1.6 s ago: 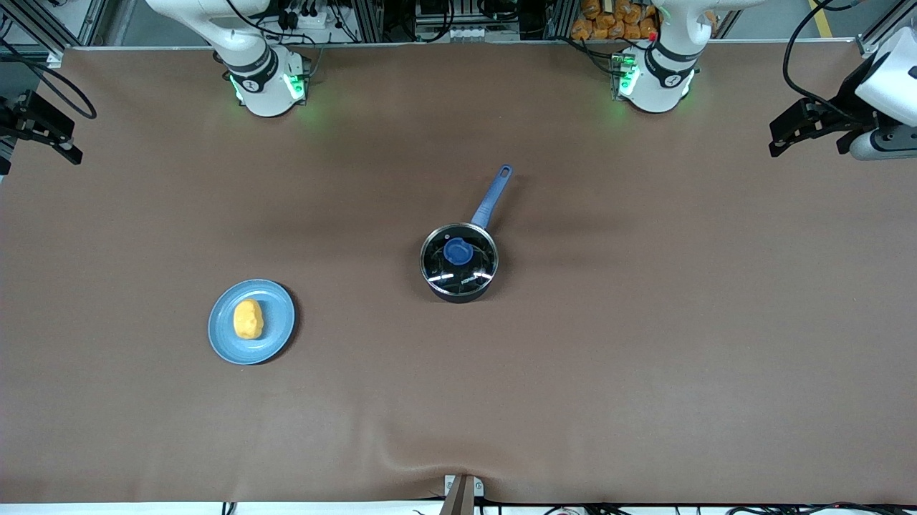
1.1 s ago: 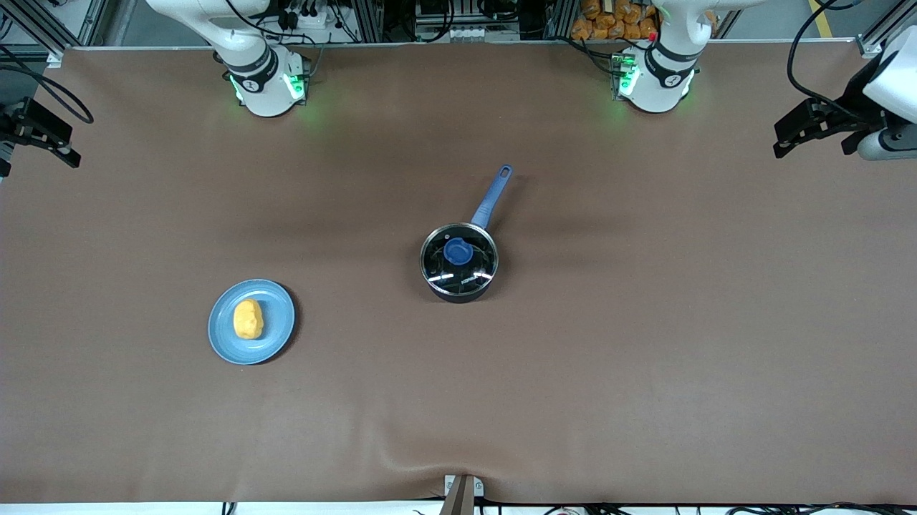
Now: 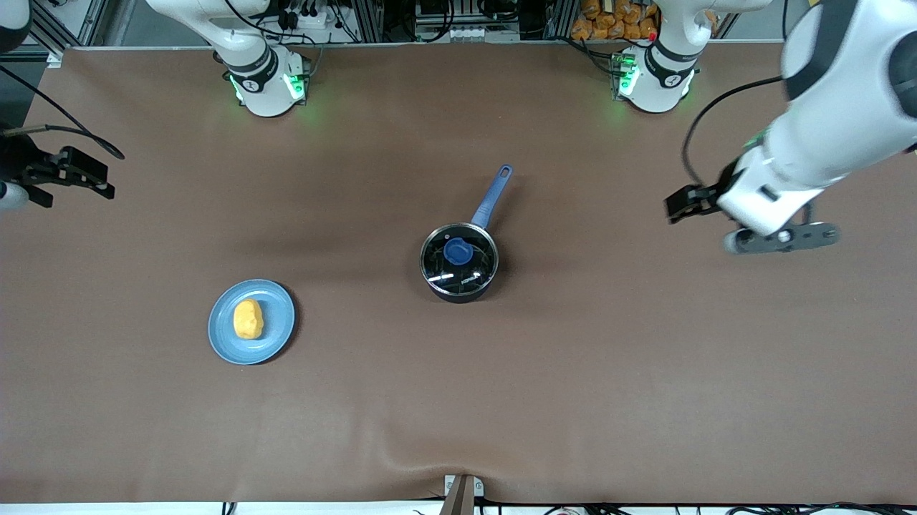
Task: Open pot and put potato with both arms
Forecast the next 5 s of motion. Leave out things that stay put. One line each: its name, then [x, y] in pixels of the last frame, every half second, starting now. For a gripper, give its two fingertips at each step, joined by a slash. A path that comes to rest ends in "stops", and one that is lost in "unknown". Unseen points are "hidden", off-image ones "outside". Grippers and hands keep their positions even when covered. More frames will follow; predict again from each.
yellow potato: [248, 319] [248, 319] [248, 319] [248, 319] [248, 319] [248, 319] [246, 320] [229, 317] [192, 301] [167, 289] [166, 288]
glass lid with blue knob: [458, 259] [458, 259] [458, 259] [458, 259] [458, 259] [458, 259] [458, 259] [458, 259] [459, 259] [473, 259] [547, 264]
robot's left gripper: [674, 219]/[728, 214] [587, 263]/[635, 253] [520, 292]/[562, 273] [464, 280]/[497, 253] [450, 273]/[480, 246] [445, 268]/[475, 241] [444, 268]/[473, 241] [443, 266]/[468, 243] [446, 264]/[464, 246] [460, 261]/[479, 242] [533, 260]/[557, 241]
robot's right gripper: [54, 202]/[111, 194] [115, 239]/[165, 229] [164, 269]/[209, 259] [195, 293]/[236, 285] [216, 310]/[255, 302] [225, 320]/[263, 313] [238, 321]/[260, 317] [218, 320]/[241, 316] [184, 299]/[210, 294] [157, 284]/[185, 278] [156, 283]/[184, 278]

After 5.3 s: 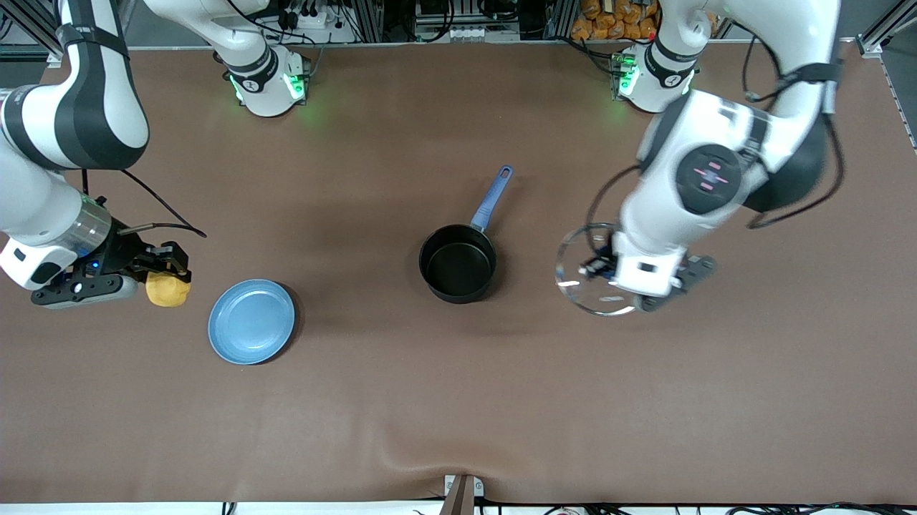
yellow potato: [168, 288] [202, 285] [253, 275] [345, 261] [426, 253] [449, 261] [455, 267] [455, 273] stops
glass lid with blue knob: [599, 270] [646, 278] [666, 283] [673, 290] [682, 294] [679, 296] [672, 295] stops
robot's left gripper: [593, 272]/[619, 255] [640, 282]/[665, 267] [658, 286]/[682, 273] [667, 291]/[689, 281] [676, 295]/[699, 286] [673, 295]/[696, 287] [664, 296]/[692, 285] [679, 312]/[715, 298] [729, 302]/[772, 284] [753, 276]/[799, 257] [758, 246]/[808, 227]
robot's right gripper: [159, 283]/[187, 278] [194, 278]/[222, 276] [245, 267]/[273, 268] [338, 252]/[365, 257] [420, 242]/[445, 247] [444, 255]/[466, 259] [448, 259]/[469, 263] [445, 267]/[466, 269] [441, 267]/[471, 271] [439, 269]/[469, 273] [401, 238]/[436, 246]

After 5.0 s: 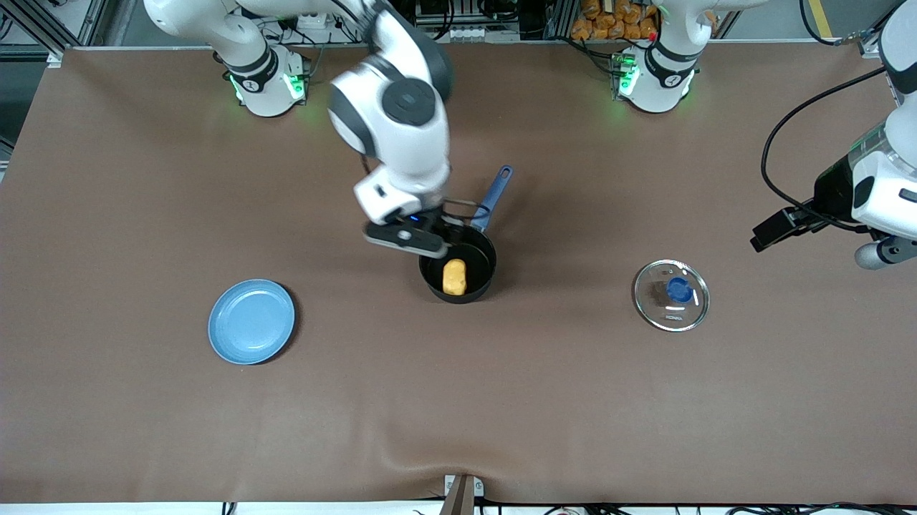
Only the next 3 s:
robot's left gripper: [757, 247]/[807, 228] [752, 213]/[806, 196] [752, 195]/[811, 186] [768, 191]/[827, 182] [768, 190]/[826, 181] [774, 185]/[835, 179] [777, 185]/[839, 181]
robot's right gripper: [406, 240]/[440, 247] [259, 199]/[307, 206] [103, 179]/[166, 183] [18, 178]/[84, 175] [24, 171]/[86, 169] [52, 201]/[110, 197] [53, 202]/[112, 197]

